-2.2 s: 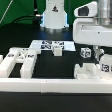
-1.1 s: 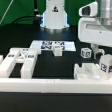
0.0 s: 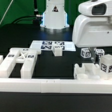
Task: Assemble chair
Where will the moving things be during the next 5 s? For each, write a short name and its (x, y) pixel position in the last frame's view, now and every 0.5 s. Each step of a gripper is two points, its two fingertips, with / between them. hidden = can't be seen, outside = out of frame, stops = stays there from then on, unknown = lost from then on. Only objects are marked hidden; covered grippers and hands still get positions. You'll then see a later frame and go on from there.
white chair leg: (107, 68) (106, 68) (106, 68) (104, 68) (101, 68) (99, 67) stops
white chair seat: (92, 74) (91, 74) (91, 74) (90, 74) (88, 73) (86, 73) stops
gripper: (98, 62)/outside (102, 62)/outside (103, 61)/outside (98, 60)/(109, 62) (91, 58)/(108, 62) (80, 45)/(105, 47) (80, 46)/(105, 48) (64, 46)/(85, 47) (60, 48)/(80, 48) (50, 51)/(67, 52) (54, 52)/(71, 52)

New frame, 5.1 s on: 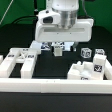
white chair leg: (57, 50) (57, 50) (57, 50) hidden hidden hidden hidden hidden (64, 45) (65, 48) (71, 51)
gripper: (53, 52)/(70, 51) (50, 50)/(67, 49) (49, 50)/(65, 50) (50, 52)/(66, 51) (54, 52)/(61, 51) (57, 47)/(64, 46) (57, 47)/(65, 47) (60, 40)/(69, 39) (60, 40)/(69, 40) (60, 40)/(70, 40) (67, 40)/(77, 40)

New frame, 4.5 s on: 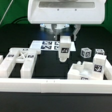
white chair leg: (65, 48) (71, 51) (75, 54) (77, 57) (76, 59) (77, 61) (75, 63) stops
gripper: (60, 40)/(70, 40) (67, 40)/(77, 40) (71, 44)/(82, 44) (71, 46)/(81, 47) (72, 48)/(82, 48) (72, 51)/(82, 51) (67, 50)/(87, 51) (60, 47)/(84, 48) (61, 47)/(85, 47) (61, 51)/(85, 50) (59, 55)/(83, 55)

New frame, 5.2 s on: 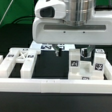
white chair leg: (99, 66) (99, 65) (99, 65) (99, 65) (101, 65) (103, 66) (105, 66) (106, 66) stops
white chair leg: (75, 63) (75, 63) (75, 62) (75, 62) (77, 62) (78, 62) (80, 62) (81, 62) stops
white chair seat: (86, 72) (86, 72) (86, 72) (86, 72) (87, 72) (89, 73) (90, 73) (92, 73) stops
gripper: (60, 56)/(84, 56) (70, 56)/(81, 57) (70, 56)/(81, 57) (72, 54)/(80, 58) (73, 54)/(77, 58) (82, 55)/(83, 58) (79, 53)/(87, 61) (74, 54)/(92, 60) (73, 55)/(95, 58) (70, 57)/(94, 58) (76, 57)/(87, 58)

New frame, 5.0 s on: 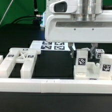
gripper: (76, 57)/(87, 58) (77, 57)/(87, 58) (78, 57)/(87, 59) (81, 57)/(85, 60) (83, 58)/(84, 61) (81, 55)/(88, 62) (75, 55)/(94, 59) (73, 56)/(96, 58) (75, 57)/(91, 57) (77, 57)/(87, 58) (79, 57)/(85, 60)

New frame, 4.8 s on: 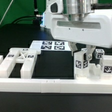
white chair leg: (81, 65) (82, 65) (83, 65) (83, 65) (83, 65) (83, 65) (82, 65) (82, 66) (83, 66) (83, 66) (83, 66)
gripper: (78, 57)/(86, 59) (80, 57)/(84, 61) (78, 56)/(86, 62) (74, 56)/(92, 61) (70, 57)/(93, 60) (71, 58)/(95, 58) (77, 59)/(87, 58) (77, 59)/(88, 60) (80, 59)/(88, 61) (79, 58)/(87, 64) (74, 57)/(94, 63)

